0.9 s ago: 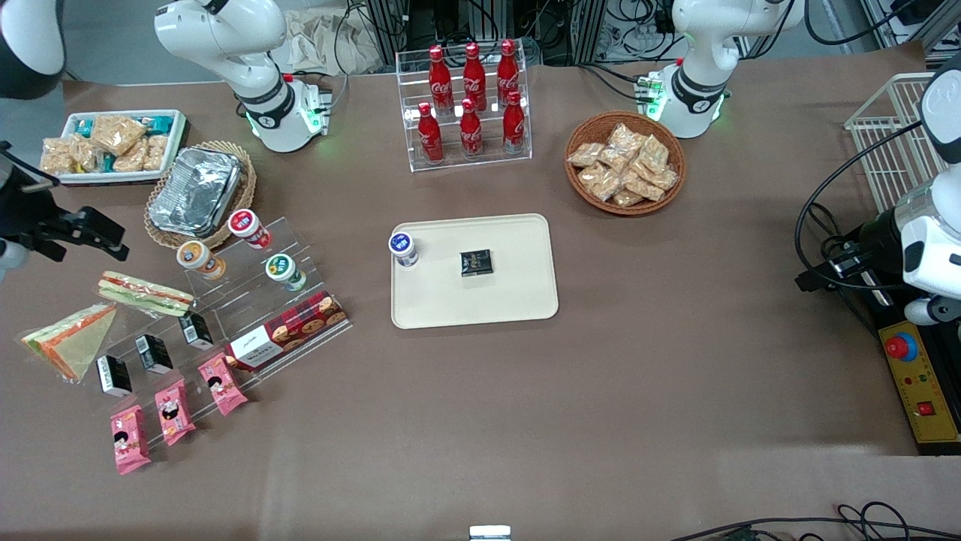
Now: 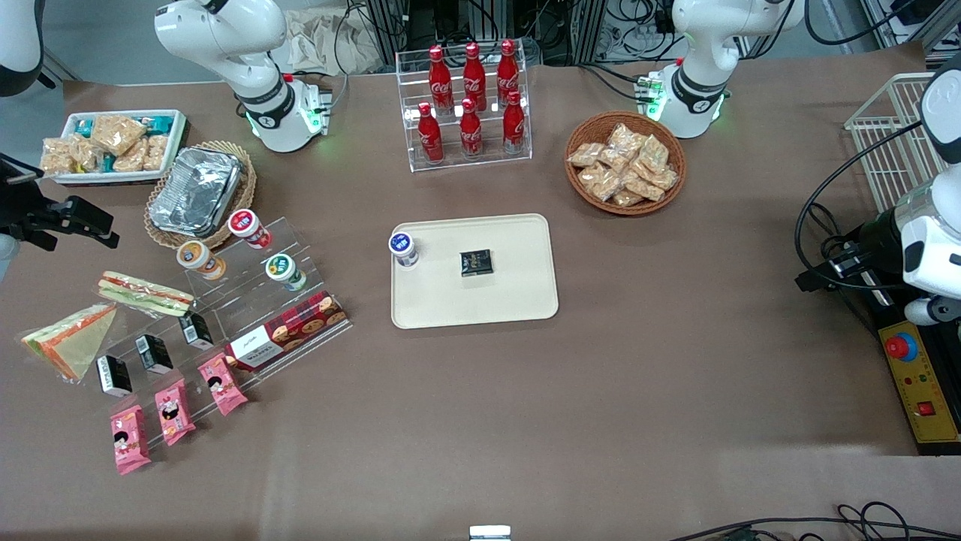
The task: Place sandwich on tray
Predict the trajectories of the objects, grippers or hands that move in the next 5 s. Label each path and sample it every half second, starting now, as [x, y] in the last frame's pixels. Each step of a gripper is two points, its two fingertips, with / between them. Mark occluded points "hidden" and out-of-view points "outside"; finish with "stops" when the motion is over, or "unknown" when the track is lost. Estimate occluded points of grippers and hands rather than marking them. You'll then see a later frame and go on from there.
triangular wrapped sandwich: [71, 341] [71, 341] [71, 341] [71, 341] [71, 341] [68, 345] [64, 350] [80, 355] [194, 351] [362, 325] [453, 317]
black robot gripper: [117, 243]/[113, 222] [91, 268]/[87, 253] [72, 299]/[69, 288] [75, 337]/[74, 330] [81, 344]/[81, 338] [76, 346]/[76, 334] [68, 347]/[67, 326] [78, 345]/[78, 317] [183, 331]/[190, 303] [339, 321]/[362, 297] [444, 323]/[455, 309]

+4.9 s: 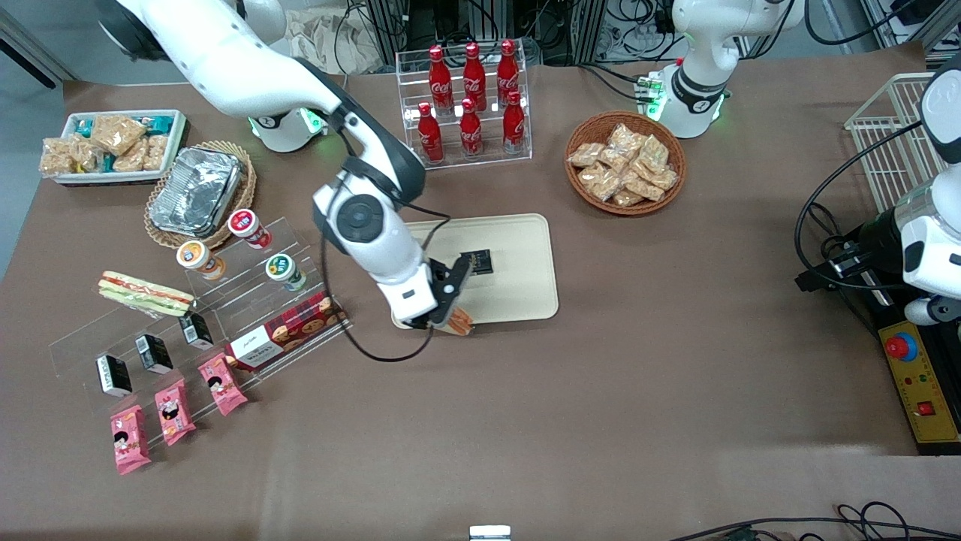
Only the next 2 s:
triangular wrapped sandwich: [452, 319] [457, 310] [464, 306] stops
black robot gripper: [443, 325]/[453, 310] [451, 316]/[463, 303] [459, 312]/[468, 300] [461, 313]/[468, 301] [431, 314]/[456, 299]

